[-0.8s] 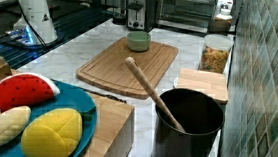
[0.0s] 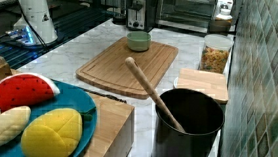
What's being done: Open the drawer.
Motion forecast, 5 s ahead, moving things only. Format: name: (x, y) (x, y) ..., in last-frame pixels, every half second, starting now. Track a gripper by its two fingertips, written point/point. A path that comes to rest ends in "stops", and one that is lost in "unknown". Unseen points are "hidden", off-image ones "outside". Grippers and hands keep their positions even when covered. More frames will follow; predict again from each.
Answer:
wooden drawer with black handle: (53, 121) (53, 121) (53, 121) (53, 121) (53, 121) (53, 121) (53, 121) (53, 121) (53, 121) (53, 121) (62, 111)
black robot gripper: outside outside (91, 45)/(113, 40) (87, 54)/(109, 48) (79, 68)/(102, 61) (71, 83)/(95, 74) (70, 89)/(94, 81) (71, 94)/(95, 86) (70, 97)/(94, 90) (70, 99)/(94, 93) (79, 91)/(103, 86)

